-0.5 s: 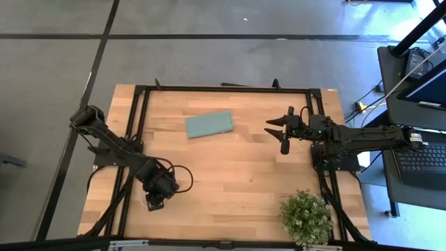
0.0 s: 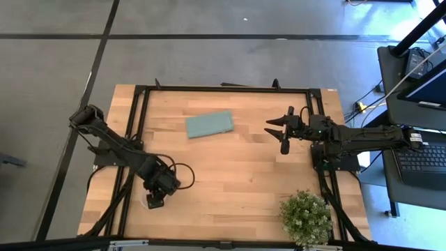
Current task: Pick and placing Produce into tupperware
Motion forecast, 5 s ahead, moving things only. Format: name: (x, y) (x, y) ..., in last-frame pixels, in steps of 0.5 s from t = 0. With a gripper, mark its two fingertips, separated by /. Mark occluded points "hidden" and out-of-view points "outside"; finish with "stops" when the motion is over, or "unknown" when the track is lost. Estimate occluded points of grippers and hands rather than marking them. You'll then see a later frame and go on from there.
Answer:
robot's left gripper: (153, 188)/(155, 199) (181, 130)/(182, 143) (169, 100)/(173, 113) (165, 101)/(169, 112) (168, 111)/(172, 120) stops
robot's right gripper: (264, 129)/(266, 122) (266, 123)/(268, 115) (271, 106)/(274, 99) (270, 110)/(273, 103) (279, 115)/(282, 109) (284, 115)/(286, 109) (288, 116)/(290, 110) (284, 121)/(286, 116) (280, 127)/(282, 121) stops

